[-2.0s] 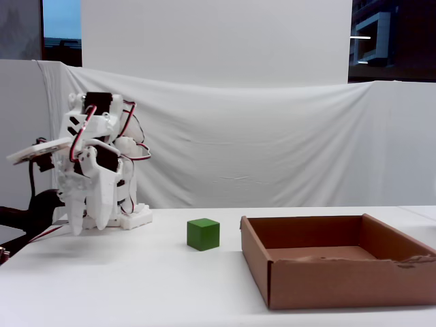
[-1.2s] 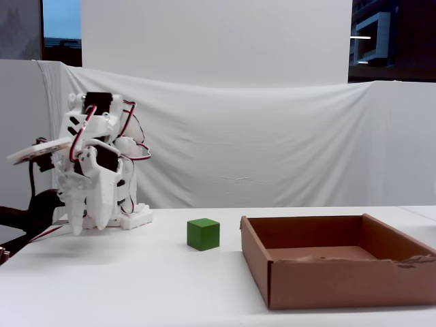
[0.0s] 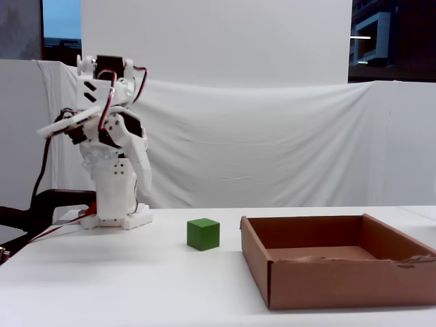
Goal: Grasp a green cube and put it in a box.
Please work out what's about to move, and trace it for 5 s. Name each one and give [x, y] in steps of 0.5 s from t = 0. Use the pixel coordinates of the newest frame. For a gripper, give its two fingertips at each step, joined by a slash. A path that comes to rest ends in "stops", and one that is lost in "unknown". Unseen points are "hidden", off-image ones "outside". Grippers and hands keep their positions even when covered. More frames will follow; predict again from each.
green cube: [203, 234] [203, 234] [203, 234] [203, 234] [203, 234] [203, 234] [202, 234] [203, 227] [203, 219] [220, 200] [255, 187]
white robot gripper: [110, 201]/[147, 192] [149, 208]/[183, 203] [161, 206]/[205, 201] [185, 221]/[222, 211] [195, 232]/[225, 220] [191, 238]/[220, 226] [193, 238]/[217, 226] [194, 230]/[217, 219] [196, 221]/[217, 210] [214, 202]/[233, 191] [250, 189]/[267, 177]

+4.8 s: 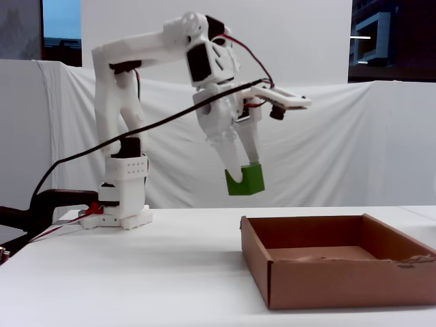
green cube: [245, 180] [270, 198] [279, 217] [286, 233] [290, 240] [292, 241] stops
white robot gripper: [239, 181]/[256, 170] [266, 200]/[282, 187] [275, 219]/[291, 206] [284, 236]/[300, 223] [288, 243]/[302, 230] [287, 237]/[303, 225] [221, 205]/[249, 198] [115, 195]/[153, 194] [99, 219]/[129, 218] [96, 233]/[128, 228] [77, 233]/[102, 229]

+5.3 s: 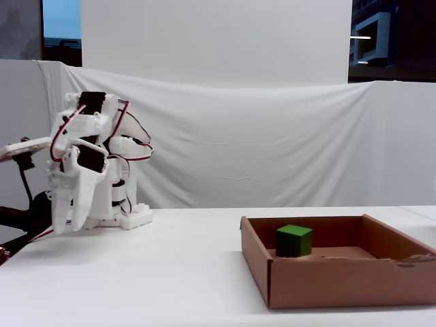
white robot gripper: [59, 232]/[76, 230] [65, 234]/[84, 229] stops

